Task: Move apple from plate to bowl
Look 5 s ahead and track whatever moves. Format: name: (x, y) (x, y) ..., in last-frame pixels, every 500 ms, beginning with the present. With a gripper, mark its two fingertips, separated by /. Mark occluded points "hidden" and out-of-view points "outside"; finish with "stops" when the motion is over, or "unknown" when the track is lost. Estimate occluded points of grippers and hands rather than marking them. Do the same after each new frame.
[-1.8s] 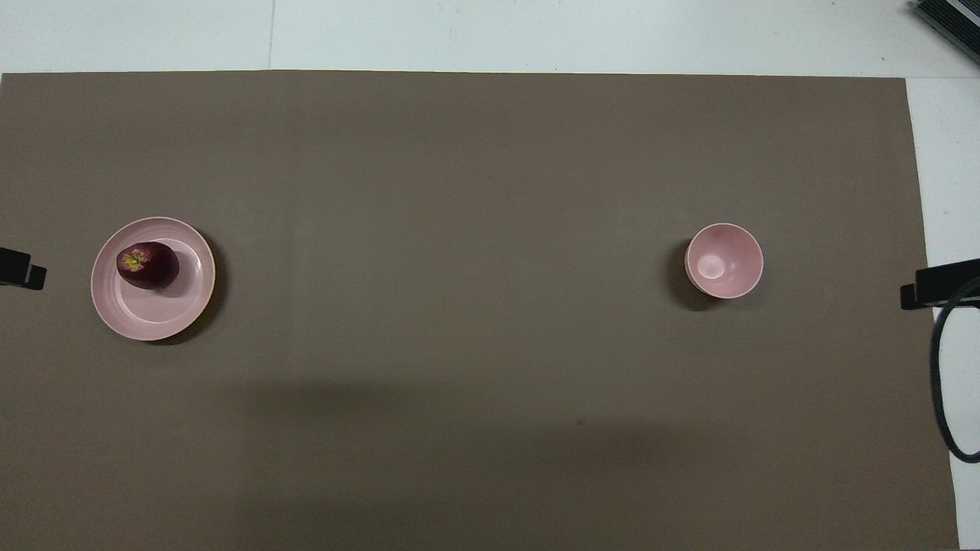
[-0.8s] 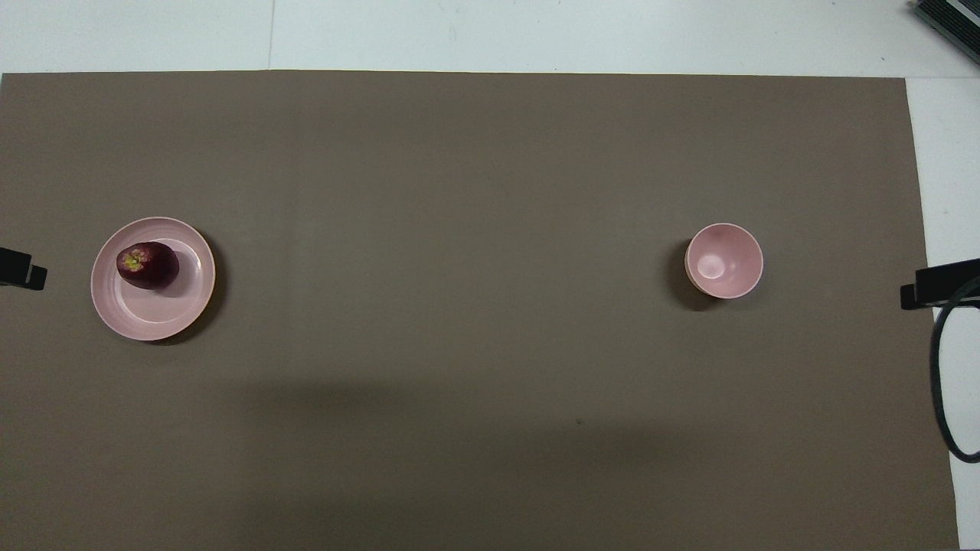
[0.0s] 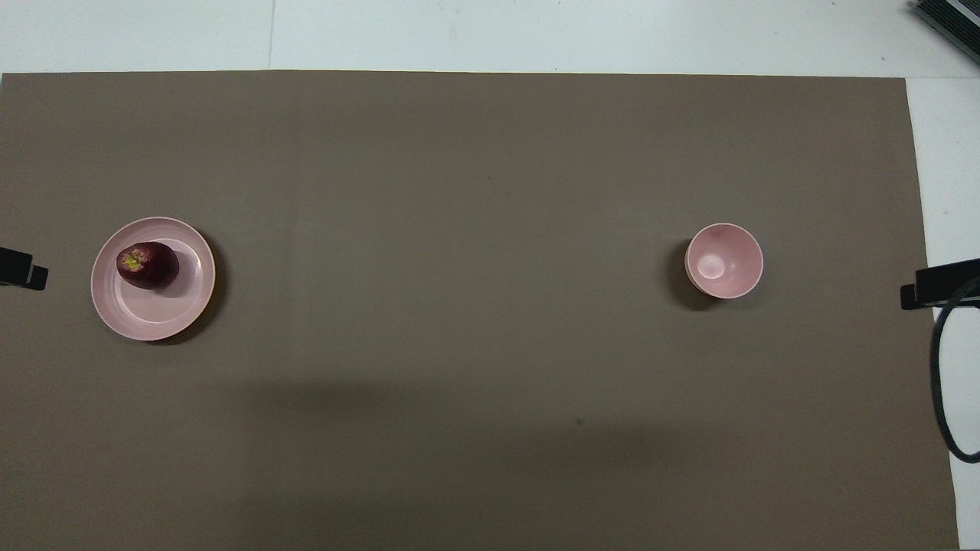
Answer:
dark red apple: (147, 265) (147, 265) (147, 265) (147, 265) (147, 265) (148, 265) (151, 265) (145, 270) (184, 272) (269, 266) (332, 261)
robot's left gripper: (31, 283)/outside (42, 271)/outside (96, 259)/(20, 250) (108, 273)/(43, 260) (148, 276)/(89, 265) (159, 268)/(102, 258) (159, 264)/(118, 259) (150, 265)/(108, 259) (185, 271)/(143, 266) (282, 263)/(244, 267) (349, 251)/(314, 261)

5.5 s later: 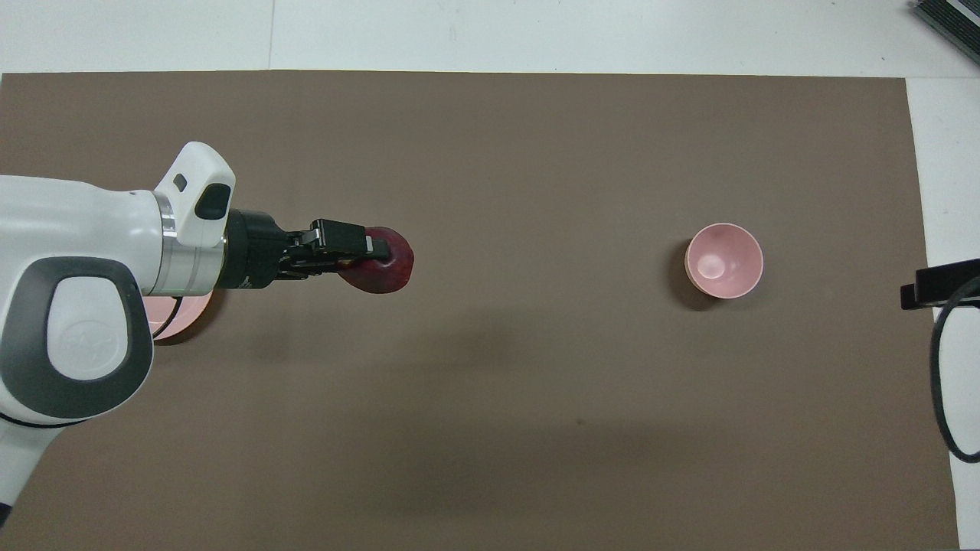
dark red apple: (375, 260) (402, 261) (412, 264) (422, 267) (433, 269) stops
robot's left gripper: (381, 249)/(349, 263) (410, 250)/(378, 264) (420, 254)/(388, 267) (427, 257)/(394, 270) (440, 260)/(406, 273) (440, 256)/(407, 270) (442, 254)/(409, 269) (444, 254)/(410, 269) (447, 256)/(413, 271) (446, 256)/(412, 271) (443, 252)/(393, 269)
robot's right gripper: outside/(909, 298) outside/(911, 298) (836, 266)/(761, 245) (659, 245)/(609, 195) (540, 237)/(523, 163) (478, 266)/(469, 189) (467, 289)/(457, 214) (449, 306)/(438, 232) (441, 302)/(432, 237) stops

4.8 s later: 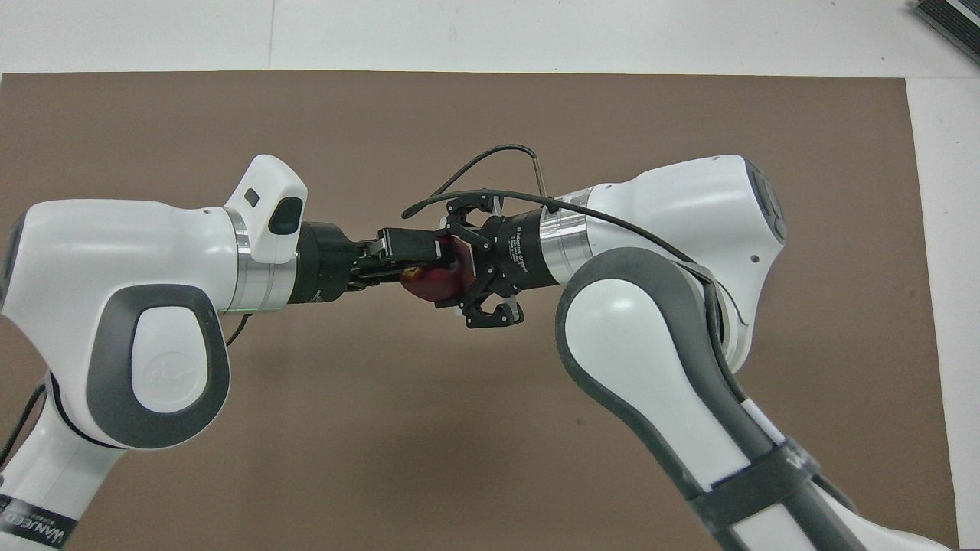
dark red apple: (438, 268) (438, 270) (458, 278) (548, 298) (680, 284) (747, 266) (742, 256) (726, 257) (719, 259) stops
robot's left gripper: (448, 254)/(407, 271) (435, 253)/(383, 267) (359, 248)/(299, 254) (268, 238)/(199, 239) (191, 245)/(113, 241) (132, 251)/(44, 242) (73, 251)/outside (70, 253)/outside (76, 270)/outside (90, 278)/outside (90, 277)/outside
robot's right gripper: (440, 300)/(430, 240) (440, 302)/(429, 243) (462, 306)/(447, 248) (560, 319)/(525, 275) (698, 288)/(654, 263) (782, 265)/(738, 251) (760, 254)/(718, 241) (742, 258)/(700, 247) stops

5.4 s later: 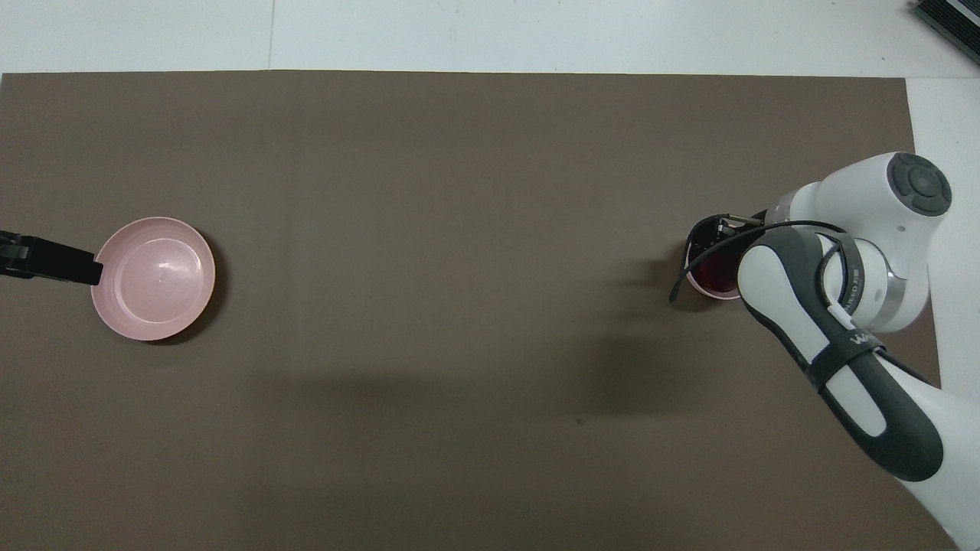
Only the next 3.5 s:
robot's right gripper: (744, 260)/(694, 246) (798, 241)/(737, 232) (883, 261)/(807, 250) (952, 280)/(867, 278) (956, 288)/(871, 286) (972, 280)/(883, 278) stops

